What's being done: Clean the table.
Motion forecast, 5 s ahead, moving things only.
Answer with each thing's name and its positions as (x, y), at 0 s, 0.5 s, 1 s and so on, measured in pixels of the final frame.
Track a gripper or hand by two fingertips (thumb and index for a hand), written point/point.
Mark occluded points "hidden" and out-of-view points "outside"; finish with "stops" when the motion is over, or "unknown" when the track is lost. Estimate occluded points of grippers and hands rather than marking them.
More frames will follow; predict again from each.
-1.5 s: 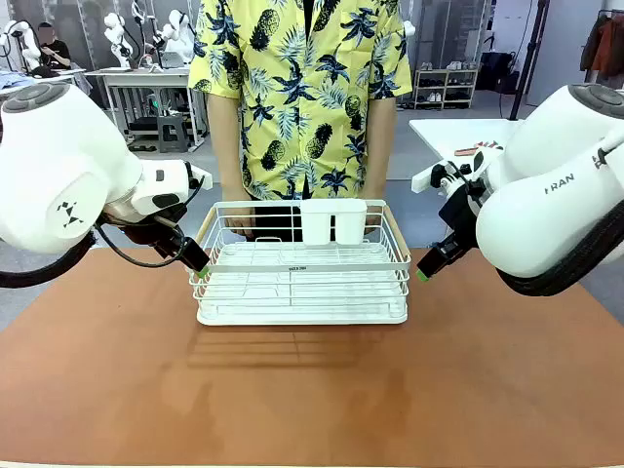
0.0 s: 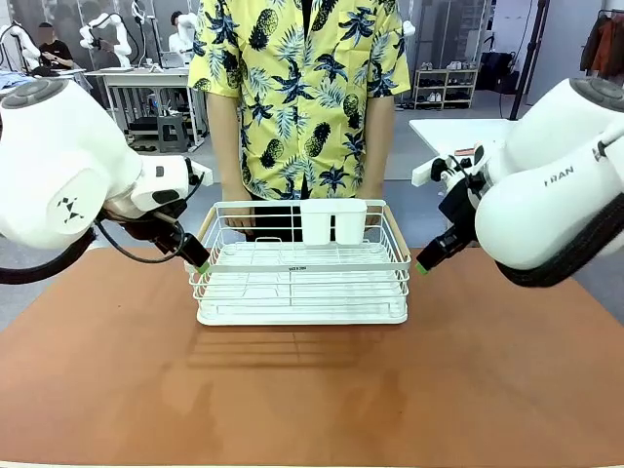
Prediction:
hand on the left: (253, 225)/(248, 238) (252, 226)/(247, 238) (252, 226)/(247, 239) (251, 226)/(247, 240) (248, 227)/(244, 240) (242, 226)/(238, 240) (249, 231)/(243, 245) (271, 232)/(264, 247) (307, 222)/(300, 238) (380, 201)/(375, 216) (367, 202)/(360, 216)
hand on the right: (362, 220)/(366, 234) (362, 221)/(366, 234) (362, 221)/(366, 235) (362, 221)/(366, 235) (358, 220)/(362, 234) (349, 215)/(351, 231) (345, 200)/(349, 216) (359, 184)/(366, 197) (426, 159)/(434, 169) (456, 146)/(476, 146) (465, 144)/(485, 145)
robot's left gripper: (201, 266)/(168, 247) (182, 184)/(159, 194) (82, 138)/(83, 171) outside/(1, 183) outside outside stops
robot's right gripper: (455, 246)/(421, 266) (439, 197)/(406, 187) (513, 172)/(499, 126) (622, 166)/(622, 107) outside outside outside stops

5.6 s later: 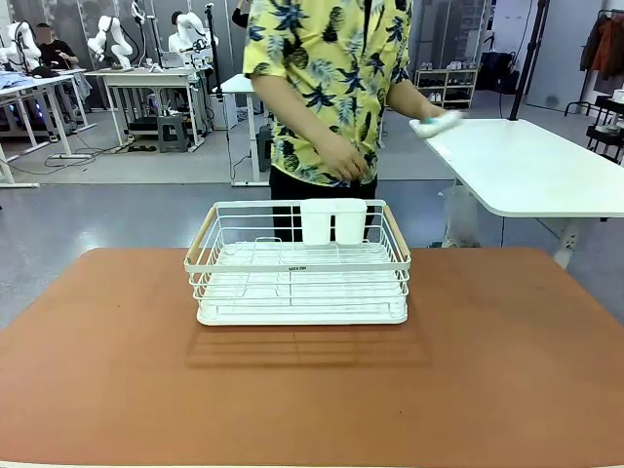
pink-handled lint roller: (436, 123) (332, 123) (344, 129) (397, 138) (457, 147) (523, 152) (504, 150) (484, 153) (481, 152) (484, 154) (487, 157)
hand on the left: (367, 164)/(363, 178) (327, 121)/(327, 136) (303, 136)/(305, 154) (288, 171)/(288, 187) (273, 200)/(273, 214) (269, 207)/(267, 221) (275, 209)/(273, 224) (279, 211)/(275, 225) (274, 211)/(270, 226) stops
hand on the right: (429, 119)/(446, 121) (345, 112)/(343, 126) (352, 117)/(350, 133) (396, 130)/(395, 145) (448, 140)/(446, 155) (518, 141)/(507, 159) (498, 139)/(487, 158) (480, 144)/(467, 161) (477, 144)/(465, 161) (479, 145)/(467, 163) (483, 147)/(471, 165)
robot's right gripper: outside outside outside outside outside outside outside outside outside/(622, 116) (602, 170)/(586, 111) (557, 169)/(542, 113)

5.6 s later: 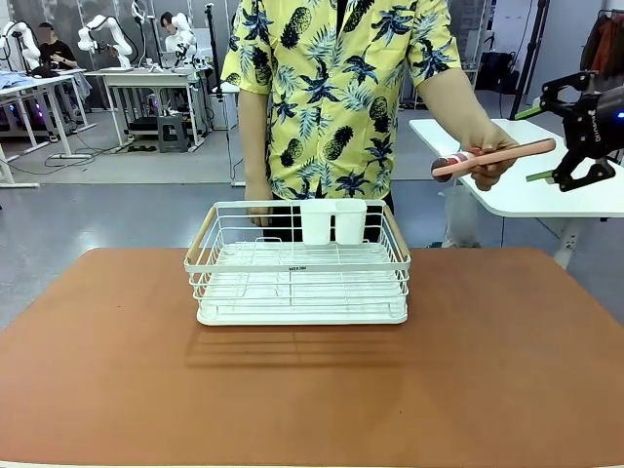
white wire dish rack: (297, 262) (297, 262) (297, 262) (297, 262) (297, 262) (297, 262) (297, 262) (296, 253) (295, 239) (294, 210) (289, 165)
hand on the left: (272, 213)/(267, 227) (272, 213)/(267, 227) (272, 213)/(267, 227) (272, 213)/(267, 227) (271, 213)/(266, 227) (268, 219)/(265, 233) (224, 216)/(213, 232) (212, 213)/(197, 232) (214, 207)/(198, 228) (228, 183)/(209, 200) (225, 142)/(209, 158)
hand on the right: (487, 149)/(475, 168) (487, 152)/(474, 170) (488, 154)/(476, 173) (490, 157)/(479, 176) (470, 207)/(458, 226) (391, 218)/(393, 235) (392, 220)/(401, 238) (383, 212)/(394, 229) (367, 199)/(382, 217) (360, 178)/(378, 195) (367, 150)/(375, 169)
robot's right gripper: (527, 178)/(518, 123) (514, 177)/(507, 141) (509, 172)/(505, 154) (508, 170)/(506, 158) stops

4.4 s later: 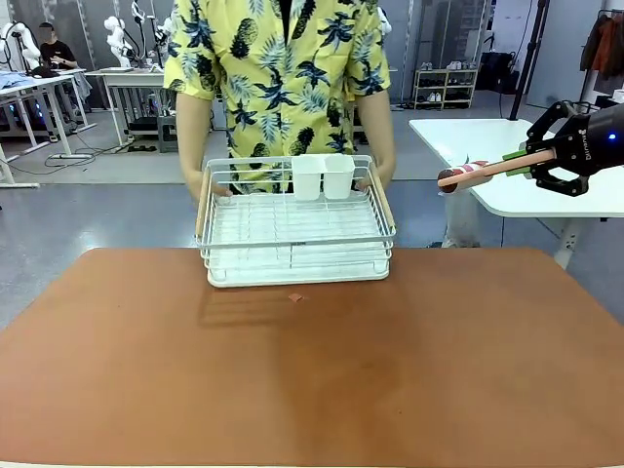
white wire dish rack: (295, 221) (290, 166) (296, 162) (312, 161) (291, 160) (273, 158) (285, 159) (297, 161) (301, 161) stops
pink-handled lint roller: (494, 171) (494, 171) (494, 169) (488, 168) (462, 182) (437, 197) (426, 213) (415, 229) (408, 243) (403, 258) (402, 260)
hand on the left: (229, 192)/(209, 211) (224, 144)/(209, 159) (233, 139)/(219, 158) (244, 142)/(232, 160) (229, 138)/(215, 157) (211, 138)/(198, 156) (223, 139)/(211, 158) (235, 141)/(223, 160) (241, 142)/(228, 160) (245, 142)/(231, 159) (246, 142)/(234, 160)
hand on the right: (359, 185)/(378, 202) (367, 148)/(376, 167) (372, 152)/(380, 171) (378, 149)/(392, 165) (361, 144)/(371, 160) (342, 142)/(351, 159) (352, 145)/(363, 160) (363, 148)/(374, 162) (366, 150)/(378, 163) stops
robot's right gripper: (509, 172)/(507, 160) (509, 172)/(507, 160) (510, 166)/(508, 154) (501, 166)/(495, 155) (468, 174)/(460, 167) (452, 184)/(444, 178) (452, 188)/(444, 182) (427, 217)/(420, 212) (416, 241)/(409, 235) (412, 252)/(406, 246) (413, 250)/(406, 244)

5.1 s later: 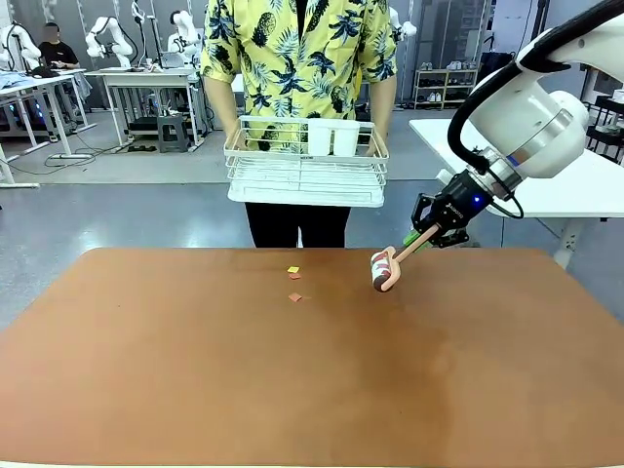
pink-handled lint roller: (403, 259) (395, 268) (385, 271) (339, 270) (301, 269) (272, 268) (261, 265) (303, 236) (373, 219) (409, 226) (407, 232)
hand on the left: (247, 142)/(234, 160) (245, 143)/(232, 160) (245, 149)/(229, 161) (245, 152)/(228, 162) (245, 154)/(227, 163) stops
robot's right gripper: (413, 251)/(406, 245) (407, 261)/(401, 255) (398, 264)/(391, 258) (357, 265)/(350, 259) (305, 264)/(298, 259) (282, 261)/(275, 256) (266, 258)/(259, 253) (308, 221)/(299, 217) (391, 206)/(382, 203) (426, 219)/(418, 214) (410, 226)/(402, 222)

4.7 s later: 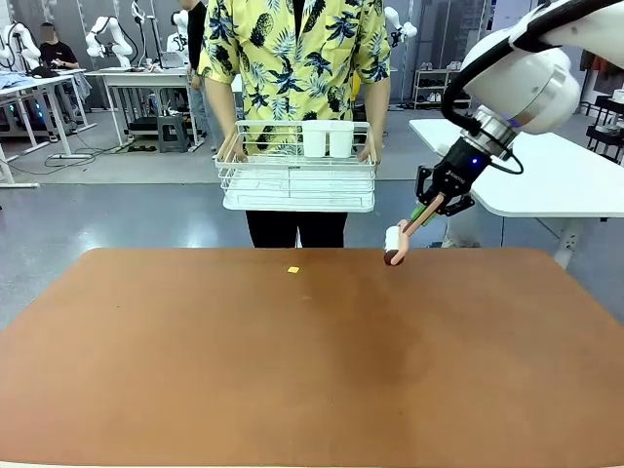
pink-handled lint roller: (412, 230) (403, 233) (397, 237) (378, 243) (355, 249) (330, 255) (297, 258) (294, 253) (340, 219) (388, 198) (443, 225)
robot's right gripper: (421, 224)/(414, 219) (411, 226)/(404, 222) (408, 229)/(401, 224) (395, 245)/(389, 240) (379, 248)/(372, 243) (336, 250)/(330, 246) (301, 255)/(294, 250) (296, 250)/(289, 246) (332, 207)/(325, 203) (406, 178)/(398, 177) (499, 201)/(489, 201)

